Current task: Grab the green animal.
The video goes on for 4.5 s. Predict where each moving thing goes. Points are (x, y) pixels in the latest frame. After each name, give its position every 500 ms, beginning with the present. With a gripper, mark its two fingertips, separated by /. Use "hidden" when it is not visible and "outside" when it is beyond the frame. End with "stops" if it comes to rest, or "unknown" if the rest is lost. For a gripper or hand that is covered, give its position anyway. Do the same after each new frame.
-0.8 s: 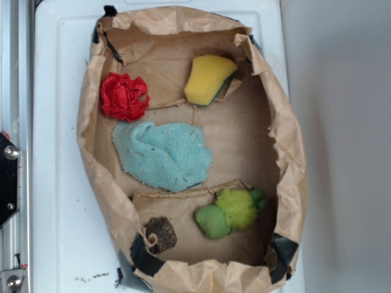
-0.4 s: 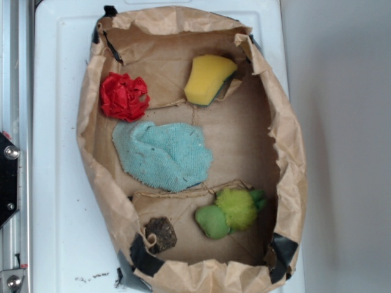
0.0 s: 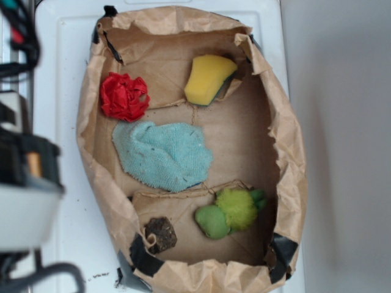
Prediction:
green plush animal: (230, 212) hidden hidden hidden (230, 212) (230, 212) hidden hidden (230, 162) (184, 151)
black robot gripper: outside outside (187, 143)/(187, 220) (221, 143)/(221, 217) (215, 152)/(215, 221) (222, 169)/(222, 233) (234, 191)/(232, 238) (232, 202)/(230, 232) (232, 167)/(232, 197) (185, 136)/(187, 170)

